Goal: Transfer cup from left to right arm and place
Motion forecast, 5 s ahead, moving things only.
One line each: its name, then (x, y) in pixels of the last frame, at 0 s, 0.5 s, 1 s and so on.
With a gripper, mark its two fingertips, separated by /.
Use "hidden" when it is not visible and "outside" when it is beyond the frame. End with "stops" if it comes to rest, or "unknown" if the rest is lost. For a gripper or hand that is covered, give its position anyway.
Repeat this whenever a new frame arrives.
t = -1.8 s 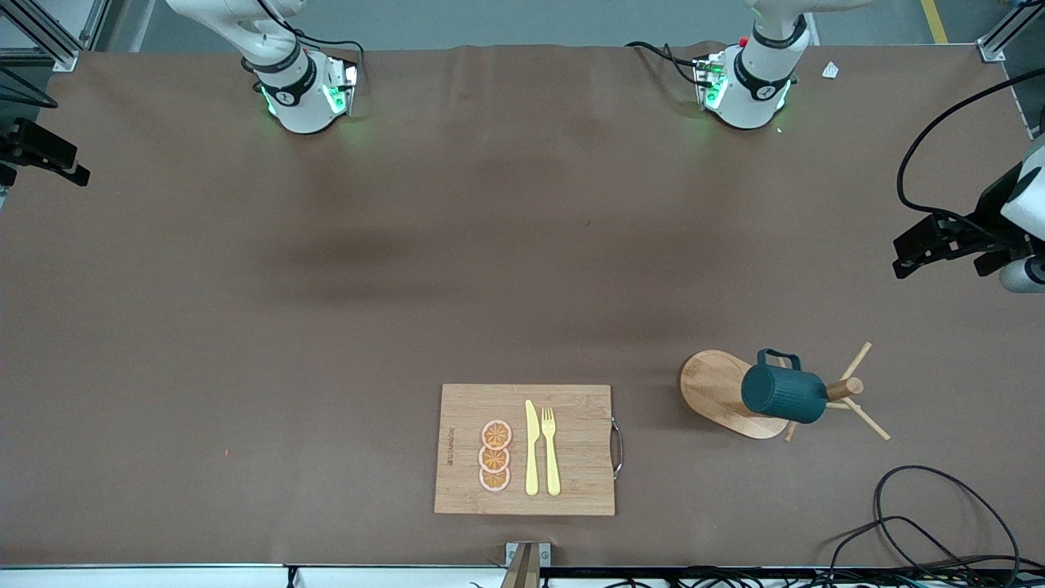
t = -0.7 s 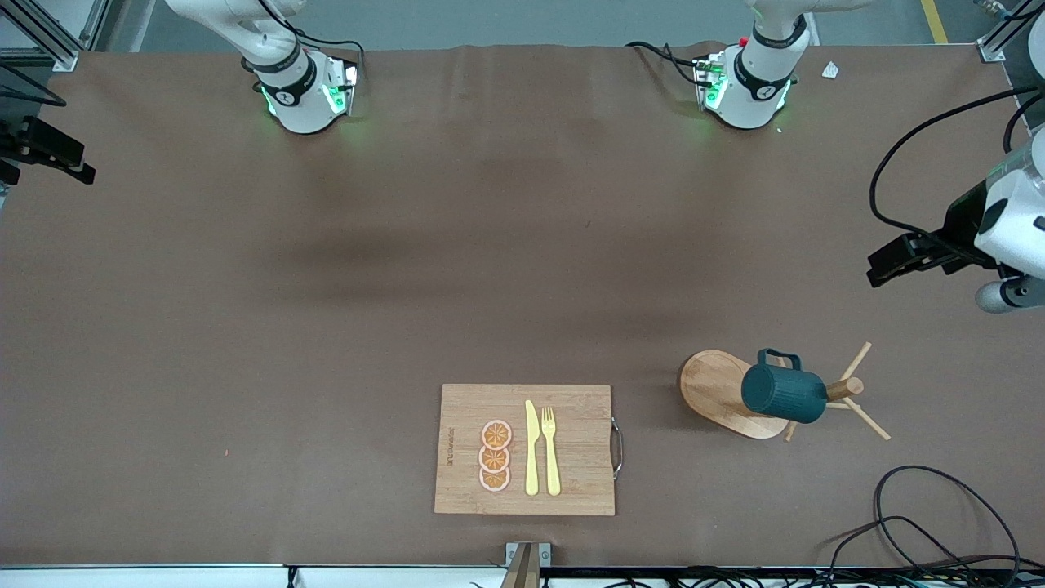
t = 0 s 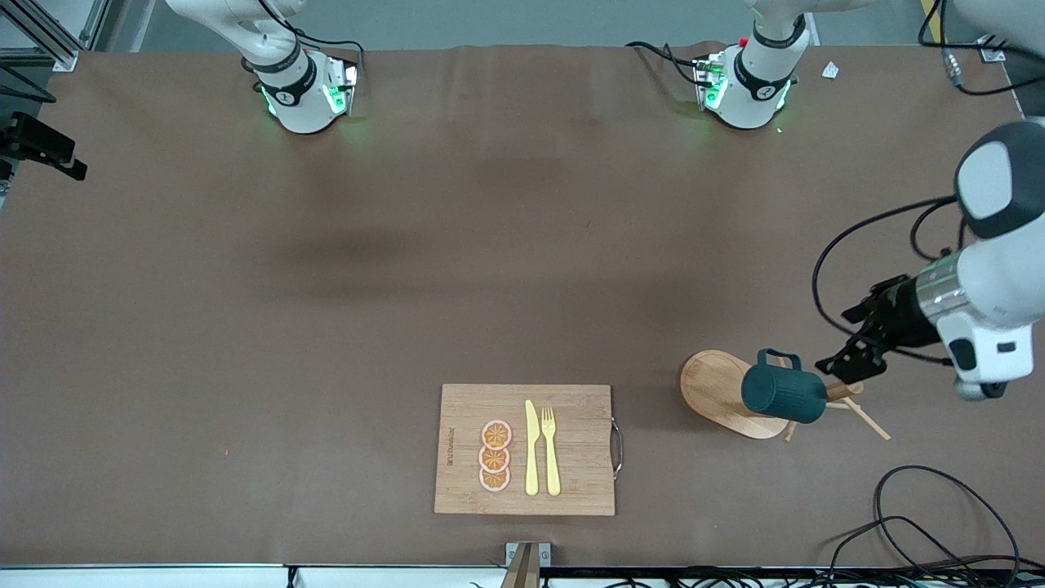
dark teal cup: (784, 389) (784, 389) (784, 389) (780, 389) (748, 381) (700, 368) (603, 341) (523, 313) (463, 288) (443, 270) (453, 262)
robot's left gripper: (823, 365)/(848, 319) (798, 407)/(805, 355) (782, 417)/(782, 364) (777, 418)/(777, 371) (764, 419)/(765, 371) (698, 396)/(706, 348) (579, 355)/(608, 319) (487, 314)/(533, 298) (430, 286)/(477, 282) (423, 274)/(462, 276) (434, 264)/(470, 265)

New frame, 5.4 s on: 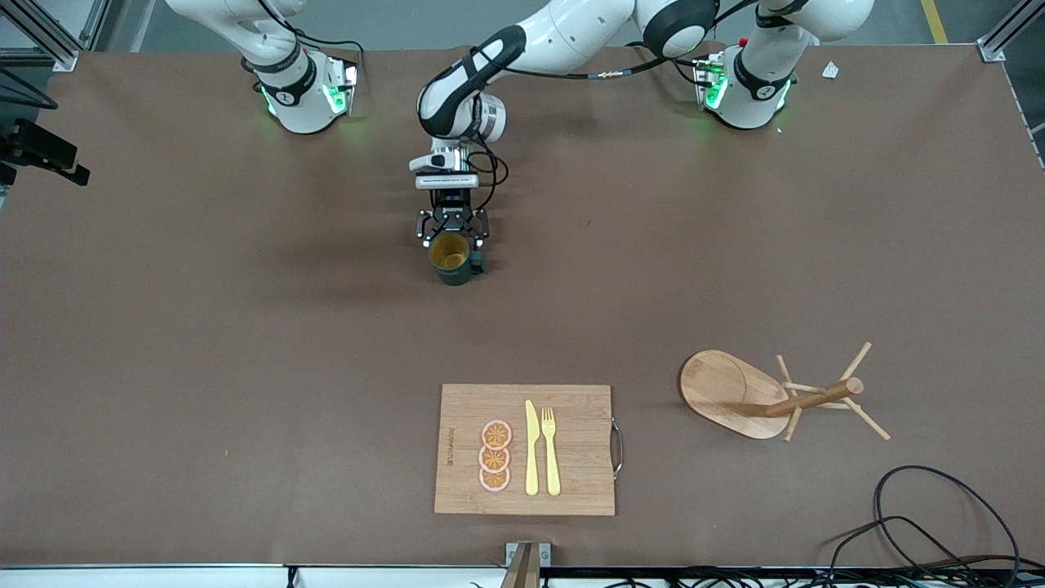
robot's left gripper: (434, 259)/(473, 258) (439, 237)/(479, 225) (461, 235)/(515, 221) (616, 298)/(679, 292) (760, 311)/(828, 315) (831, 305)/(901, 306) (839, 264)/(910, 255) (832, 245)/(899, 240) (861, 236)/(928, 234) (868, 243)/(936, 243) (874, 241)/(944, 242)
robot's right gripper: (16, 178)/(85, 179) (55, 227)/(118, 229) (68, 251)/(127, 258) (141, 237)/(185, 272) (281, 214)/(305, 264) (374, 211)/(382, 261) (413, 232)/(414, 279) (427, 229)/(427, 272) (448, 222)/(447, 260) (450, 236)/(449, 244) (447, 245)/(447, 246)

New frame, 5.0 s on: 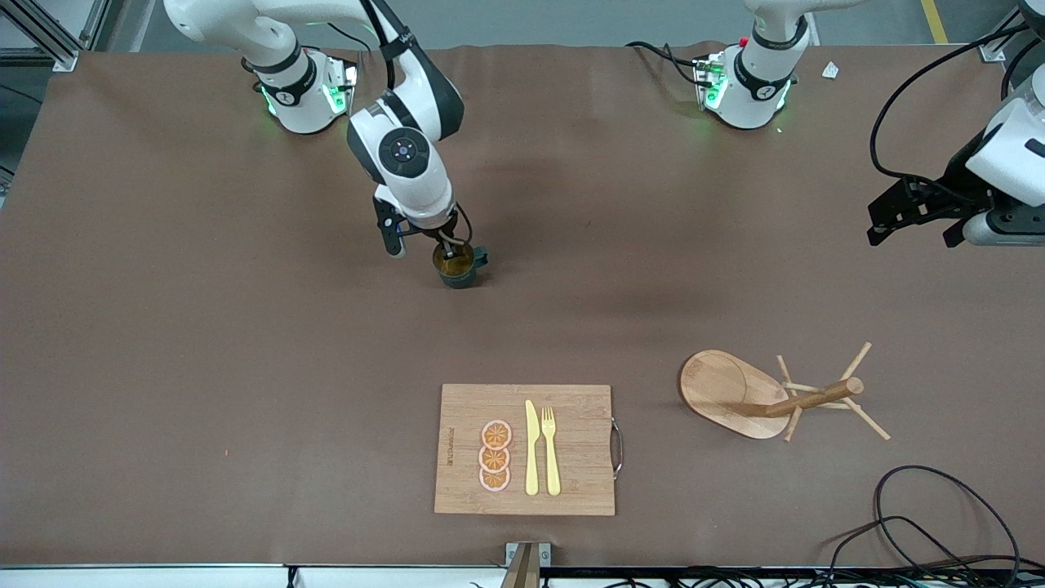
dark teal cup: (457, 265) (425, 268) (342, 265) (255, 268) (228, 278) (227, 293) stops
robot's right gripper: (448, 243)/(449, 245) (409, 257)/(411, 258) (317, 265)/(318, 265) (226, 279)/(227, 277) (205, 294)/(206, 292) (211, 309)/(211, 307) (210, 312)/(211, 310) (211, 316)/(214, 303) (193, 320)/(214, 280) (153, 303)/(193, 269) (104, 270)/(160, 252)

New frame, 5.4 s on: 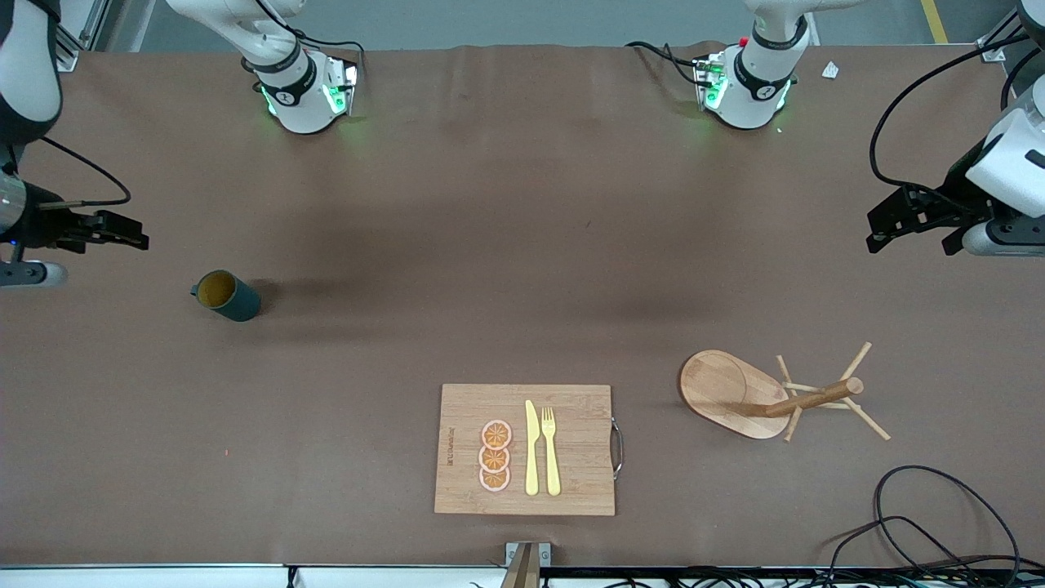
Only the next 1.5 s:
robot's right gripper: (86, 248)/(145, 244) (32, 225)/(99, 228) (25, 208)/(93, 211) (15, 181)/(84, 184)

